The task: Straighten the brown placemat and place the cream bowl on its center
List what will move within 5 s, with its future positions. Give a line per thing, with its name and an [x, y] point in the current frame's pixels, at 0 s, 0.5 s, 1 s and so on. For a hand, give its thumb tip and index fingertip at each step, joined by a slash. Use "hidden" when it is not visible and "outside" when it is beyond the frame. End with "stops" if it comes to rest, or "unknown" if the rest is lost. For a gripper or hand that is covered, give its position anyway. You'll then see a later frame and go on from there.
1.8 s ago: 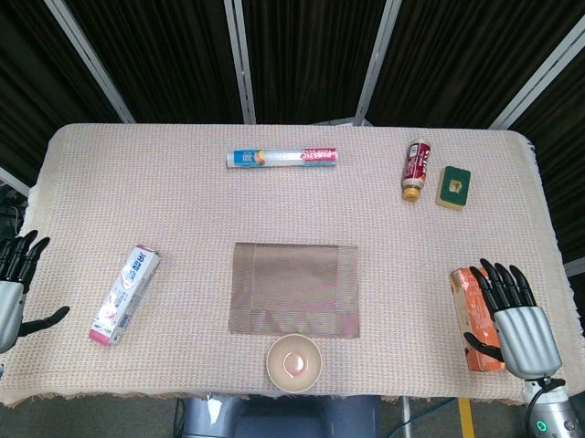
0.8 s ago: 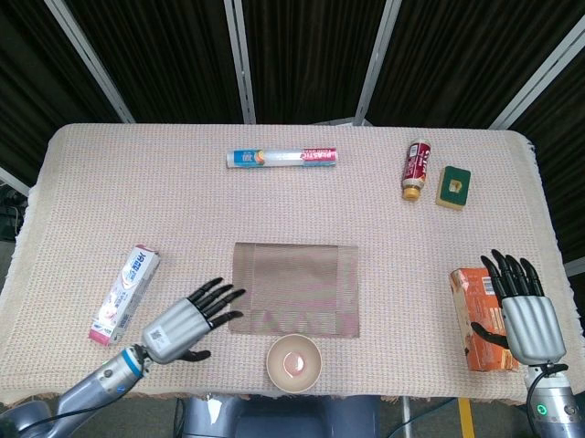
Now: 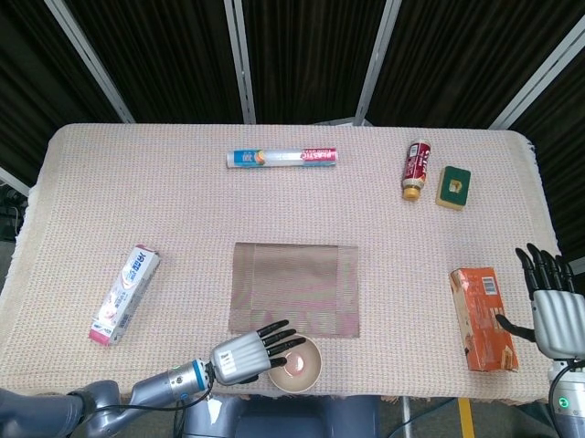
cream bowl: [294, 363] [294, 352] [260, 280] [163, 209] [110, 205] [88, 216] [90, 224] stops
left robot hand: [260, 376]/[285, 361] [277, 364]/[290, 355] [242, 298]/[253, 284] [159, 237]/[159, 228] [111, 232]/[108, 225] [94, 242]/[88, 221] [117, 260]/[111, 216] [179, 303]/[189, 277] [213, 330]/[222, 315] [226, 332]/[236, 320] [229, 332]/[239, 320]
right robot hand: [496, 316]/[516, 249] [499, 316]/[519, 248] [495, 318]/[513, 250] [484, 321]/[498, 253] [481, 321]/[493, 254] [480, 321]/[492, 254] [479, 320]/[492, 254] [482, 321]/[494, 254] [490, 320]/[505, 254] stops

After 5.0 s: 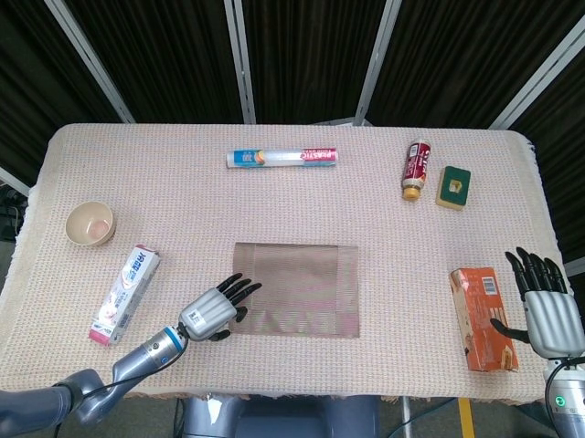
brown placemat: [294, 290] [297, 288] [298, 287] [299, 286] [300, 286] [300, 285] [298, 280] [291, 262] [282, 257] stops
left robot hand: [229, 332]/[239, 320] [233, 329]/[241, 318] [238, 326]/[244, 317] [241, 322]/[244, 316] [242, 319]/[244, 314] [249, 300]/[251, 295] [256, 243]/[258, 237] [229, 198]/[231, 191] [187, 199]/[175, 148] [155, 214]/[146, 151] [104, 263]/[88, 196]
right robot hand: [492, 320]/[506, 253] [492, 319]/[507, 253] [492, 319]/[508, 252] [493, 319]/[508, 252] [493, 319]/[509, 252] [494, 318]/[511, 251] [498, 315]/[518, 248] [501, 314]/[523, 247] [496, 316]/[515, 249] [469, 311]/[471, 244] [408, 314]/[383, 262]

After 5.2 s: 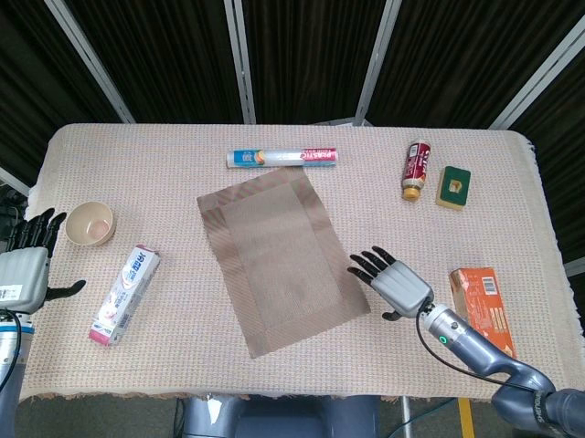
brown placemat: [282, 260] [282, 260] [282, 260] [282, 260] [280, 260] [288, 268] [313, 280] [350, 265] [352, 260] stops
left robot hand: [84, 283]/[65, 214] [82, 287]/[65, 217] [85, 287]/[68, 219] [86, 287]/[68, 219] [86, 288]/[70, 219] [89, 290]/[73, 221] [90, 292]/[75, 223] [88, 290]/[75, 223] [109, 288]/[105, 225] [172, 285]/[187, 234] [227, 281]/[243, 252]
right robot hand: [384, 316]/[348, 269] [367, 318]/[335, 281] [369, 318]/[339, 284] [360, 315]/[332, 282] [355, 311]/[333, 286] [363, 318]/[356, 310] [395, 316]/[388, 308] [424, 259]/[413, 245] [435, 249]/[409, 206] [455, 285]/[455, 220] [471, 312]/[487, 245]

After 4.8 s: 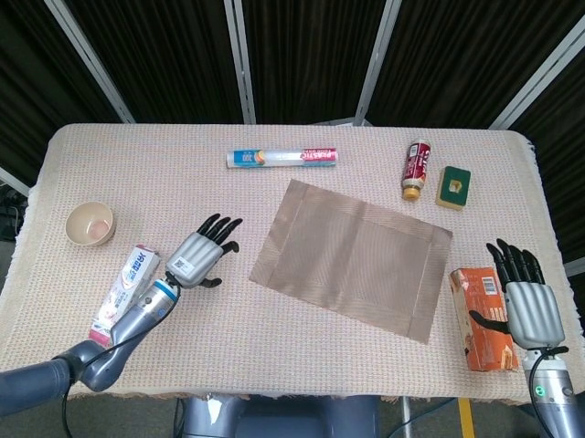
brown placemat: [352, 260] [352, 260] [352, 260] [352, 260] [353, 260] [351, 262] [330, 270] [301, 282] [294, 286] stops
left robot hand: [220, 281]/[237, 251] [241, 282]/[256, 254] [250, 282]/[266, 256] [256, 277]/[271, 256] [262, 272]/[273, 258] [264, 271]/[268, 265] [242, 290]/[246, 284] [216, 318]/[220, 312] [202, 330]/[216, 315] [183, 320]/[207, 277] [137, 275]/[148, 221]
right robot hand: [471, 312]/[487, 245] [472, 313]/[487, 246] [475, 311]/[491, 245] [475, 311]/[492, 244] [476, 311]/[493, 244] [476, 313]/[492, 245] [472, 315]/[487, 246] [466, 318]/[480, 249] [464, 318]/[477, 250] [463, 319]/[474, 251] [461, 320]/[472, 252]

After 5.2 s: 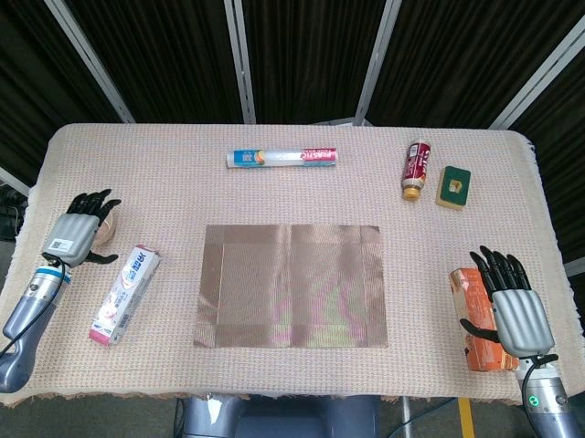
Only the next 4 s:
cream bowl: [90, 224] [90, 224] [90, 224] [90, 217] [174, 232] [274, 276] [283, 284] stops
left robot hand: [117, 256]/[120, 202] [88, 254]/[84, 226] [89, 252]/[85, 235] [93, 244]/[91, 237] [169, 259]/[168, 253] [261, 299]/[261, 294] [268, 308]/[269, 302] [249, 306]/[280, 253] [148, 274]/[148, 208]
right robot hand: [461, 320]/[471, 253] [461, 319]/[470, 253] [461, 319]/[470, 253] [461, 319]/[470, 251] [463, 318]/[473, 250] [474, 316]/[488, 247] [482, 314]/[499, 245] [479, 316]/[496, 246] [474, 317]/[490, 248]

